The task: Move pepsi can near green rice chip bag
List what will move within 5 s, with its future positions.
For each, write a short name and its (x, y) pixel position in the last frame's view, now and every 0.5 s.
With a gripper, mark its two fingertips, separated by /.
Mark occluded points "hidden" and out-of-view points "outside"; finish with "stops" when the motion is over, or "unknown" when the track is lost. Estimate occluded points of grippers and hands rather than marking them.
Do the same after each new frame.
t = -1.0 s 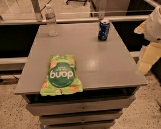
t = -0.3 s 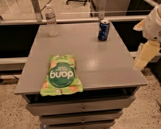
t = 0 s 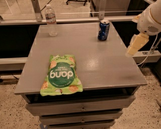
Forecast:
blue pepsi can: (104, 30) (104, 30) (104, 30) (104, 30) (104, 30) (102, 31) (100, 30) (98, 32) (95, 35) (87, 42) (80, 46)
robot gripper: (128, 55)/(132, 20) (119, 46)/(128, 17) (111, 41)/(123, 17) (104, 38)/(117, 19) (98, 36)/(108, 22) (96, 34)/(102, 25) (95, 34)/(99, 26) (93, 36)/(97, 27) (89, 39)/(94, 30) (82, 47)/(86, 36) (75, 52)/(79, 40)

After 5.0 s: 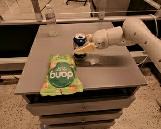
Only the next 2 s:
blue pepsi can: (80, 46) (78, 50) (78, 52) stops
robot gripper: (75, 52)/(79, 40) (73, 56)/(77, 44) (77, 58)/(79, 41) (82, 57)/(83, 35) (88, 56)/(87, 28)

